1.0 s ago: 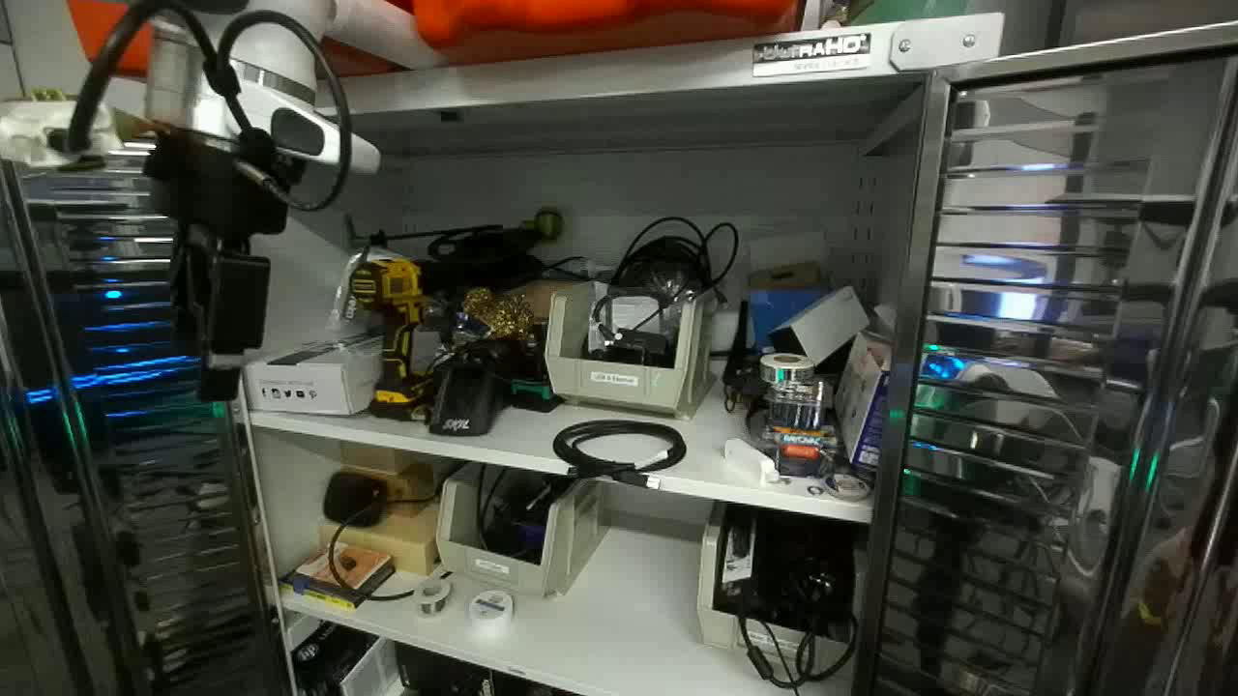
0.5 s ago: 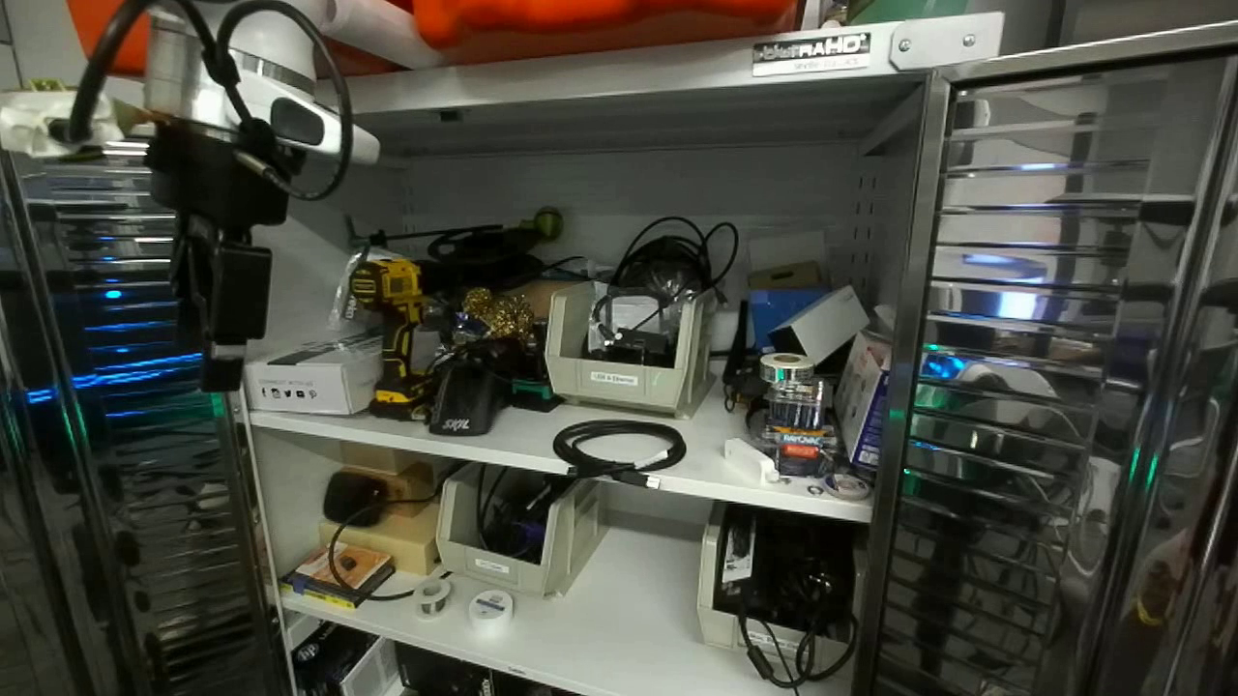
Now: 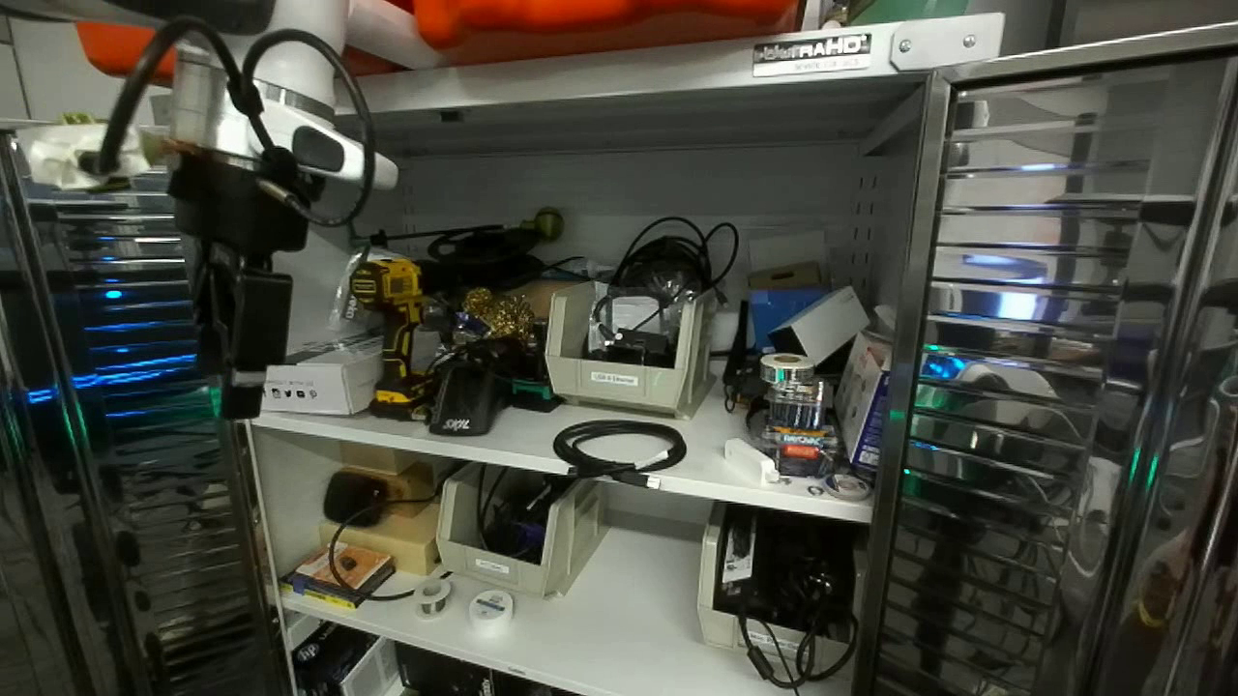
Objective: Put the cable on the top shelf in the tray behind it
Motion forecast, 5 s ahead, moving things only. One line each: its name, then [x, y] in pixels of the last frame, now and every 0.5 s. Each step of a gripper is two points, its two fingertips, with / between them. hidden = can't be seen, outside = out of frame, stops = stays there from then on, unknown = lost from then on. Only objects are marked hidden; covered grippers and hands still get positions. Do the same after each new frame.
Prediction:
coiled black cable: [619, 450] [619, 450] [619, 450] [619, 450] [619, 450] [619, 450] [615, 453] [585, 468] [554, 484] [539, 476] [576, 360]
gripper: [245, 416]/[217, 377] [343, 513]/[311, 470] [518, 539]/[476, 496] [599, 543]/[561, 496] [621, 495]/[589, 450] [630, 493]/[602, 445] [623, 499]/[598, 452] [608, 490]/[592, 459] [578, 501]/[573, 491] [562, 518]/[555, 507] [609, 391]/[600, 383]

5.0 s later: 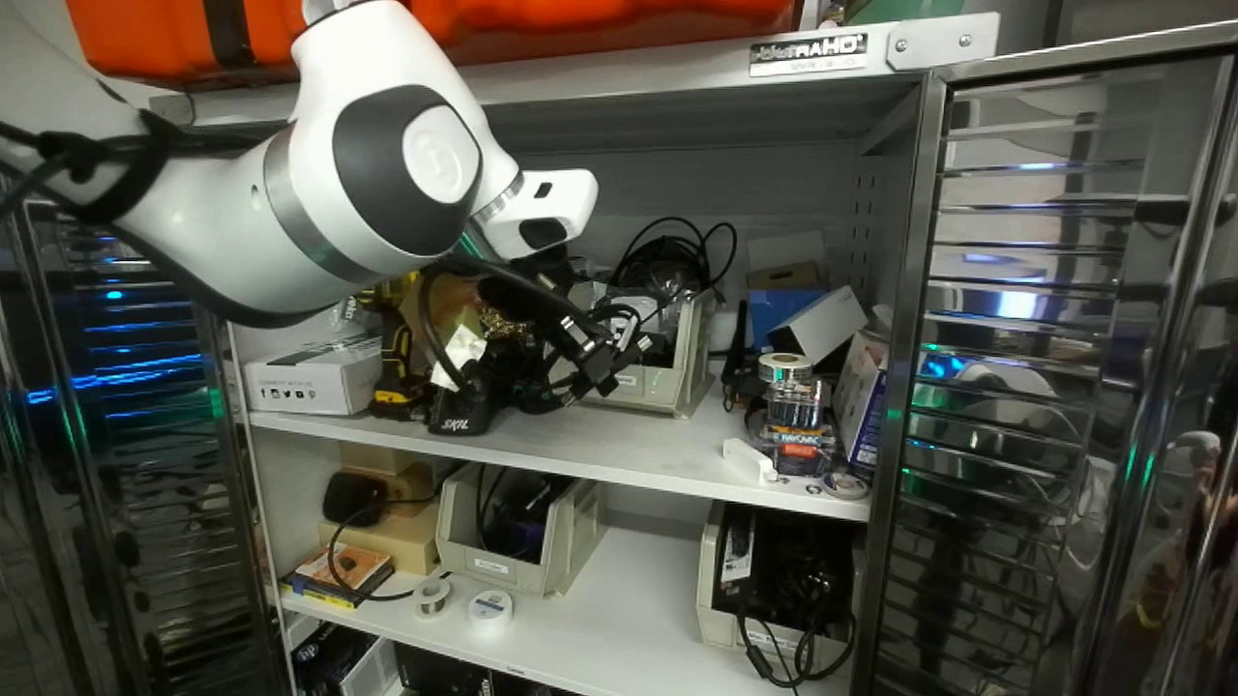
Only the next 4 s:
coiled black cable: [576, 360] [633, 312] [643, 282] [643, 293] [640, 312] stops
gripper: [609, 391]/[600, 383] [672, 329]/[661, 324] [677, 290]/[667, 287] [661, 303]/[651, 300] [657, 304]/[627, 297] [611, 338]/[566, 326] [490, 434]/[446, 411] [325, 497]/[286, 455] [207, 517]/[173, 453]

